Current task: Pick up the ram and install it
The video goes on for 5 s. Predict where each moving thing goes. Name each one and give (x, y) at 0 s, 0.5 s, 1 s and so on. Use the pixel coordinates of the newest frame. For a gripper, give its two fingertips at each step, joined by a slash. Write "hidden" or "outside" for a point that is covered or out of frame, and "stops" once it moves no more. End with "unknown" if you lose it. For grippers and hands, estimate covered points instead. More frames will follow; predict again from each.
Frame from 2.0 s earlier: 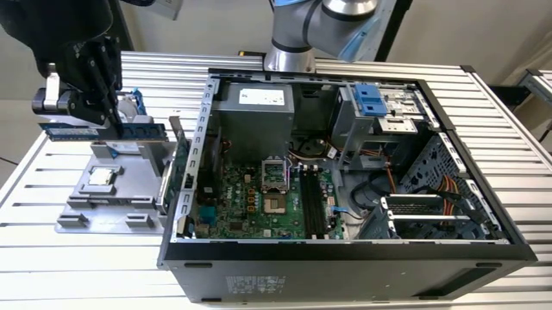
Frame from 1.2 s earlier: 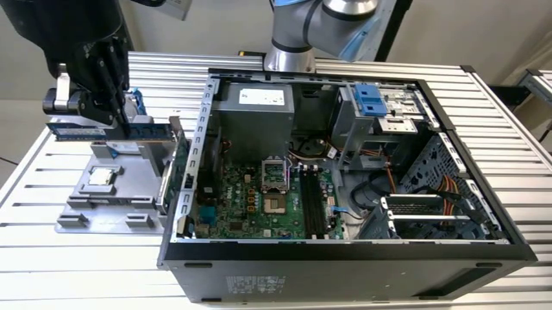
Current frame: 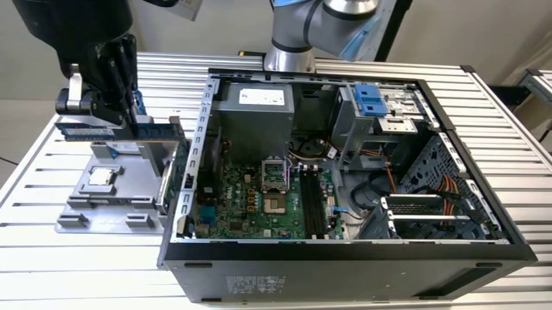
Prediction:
RAM stick: (119, 133) (122, 133) (125, 133) (127, 133) (129, 133) (132, 133) (135, 133) (137, 133) (139, 133) (142, 133) (144, 133)
gripper: (130, 133)/(130, 133) (133, 133)/(133, 133) (136, 133)/(136, 133) (139, 133)/(139, 133) (141, 133)/(141, 133) (143, 133)/(143, 133) (146, 134)/(146, 134) (148, 134)/(148, 134) (150, 134)/(150, 134) (153, 134)/(153, 134) (155, 134)/(155, 134)

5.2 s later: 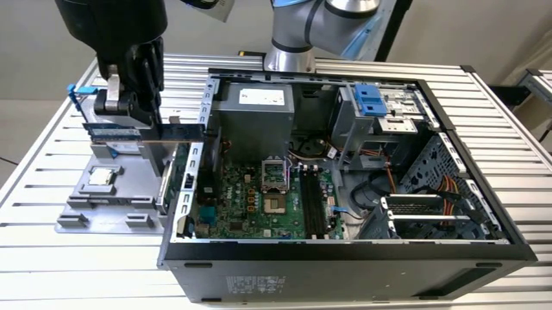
RAM stick: (145, 133) (147, 133) (150, 133) (152, 133) (155, 133) (158, 133) (161, 133) (164, 133) (167, 133) (169, 133) (172, 133)
gripper: (156, 134)/(156, 134) (159, 134)/(159, 134) (161, 134)/(161, 134) (165, 134)/(165, 134) (168, 134)/(168, 134) (170, 134)/(170, 134) (173, 134)/(173, 134) (175, 134)/(175, 134) (178, 134)/(178, 134) (180, 134)/(180, 134) (183, 134)/(183, 134)

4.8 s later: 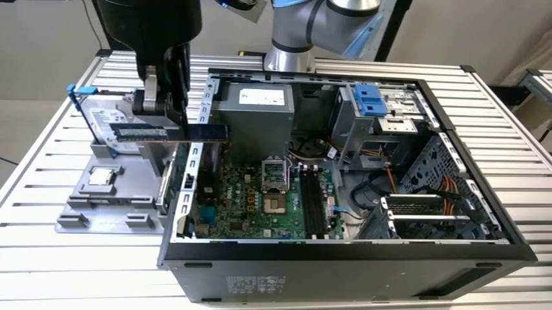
RAM stick: (171, 133) (173, 133) (176, 133) (178, 133) (180, 133) (182, 133) (186, 133) (191, 133) (198, 133) (206, 133) (213, 133)
gripper: (182, 134)/(182, 134) (184, 134)/(184, 134) (186, 134)/(186, 134) (188, 134)/(188, 134) (190, 134)/(190, 134) (192, 134)/(192, 134) (196, 134)/(196, 134) (202, 134)/(202, 134) (209, 134)/(209, 134) (216, 134)/(216, 134) (222, 134)/(222, 134)

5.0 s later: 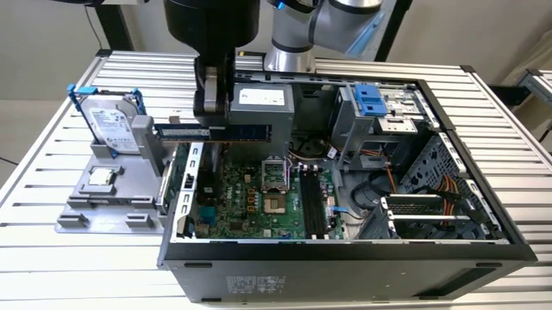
RAM stick: (213, 133) (220, 133) (225, 133) (230, 132) (235, 132) (240, 131) (245, 131) (249, 131) (253, 131) (257, 131) (261, 131)
gripper: (222, 134)/(222, 134) (228, 134)/(228, 134) (234, 133)/(234, 133) (239, 133)/(239, 133) (244, 133)/(244, 133) (249, 133)/(249, 133) (253, 133)/(253, 133) (258, 133)/(258, 133) (262, 133)/(262, 133) (266, 133)/(266, 133) (270, 133)/(270, 133)

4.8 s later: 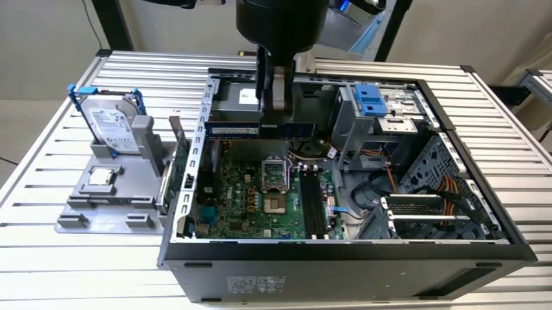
RAM stick: (260, 131) (263, 131) (266, 131) (269, 131) (272, 131) (275, 131) (279, 131) (283, 131) (288, 131) (291, 131) (294, 131)
gripper: (268, 133)/(268, 133) (271, 133)/(271, 133) (274, 133)/(274, 133) (276, 133)/(276, 133) (278, 133)/(278, 133) (281, 133)/(281, 133) (287, 133)/(287, 133) (291, 133)/(291, 133) (296, 133)/(296, 133) (299, 133)/(299, 133) (301, 133)/(301, 133)

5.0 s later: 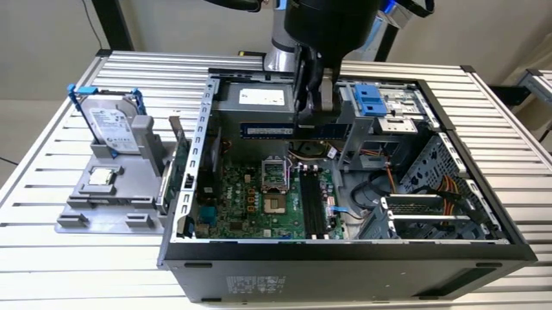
RAM stick: (294, 131) (296, 131) (298, 132) (300, 132) (304, 132) (309, 132) (314, 132) (319, 132) (323, 132) (327, 132) (330, 133)
gripper: (301, 133)/(301, 133) (303, 133)/(303, 133) (304, 133)/(304, 133) (306, 133)/(306, 133) (310, 133)/(310, 133) (316, 133)/(316, 133) (320, 133)/(320, 133) (325, 133)/(325, 133) (329, 133)/(329, 133) (332, 134)/(332, 134) (335, 134)/(335, 134)

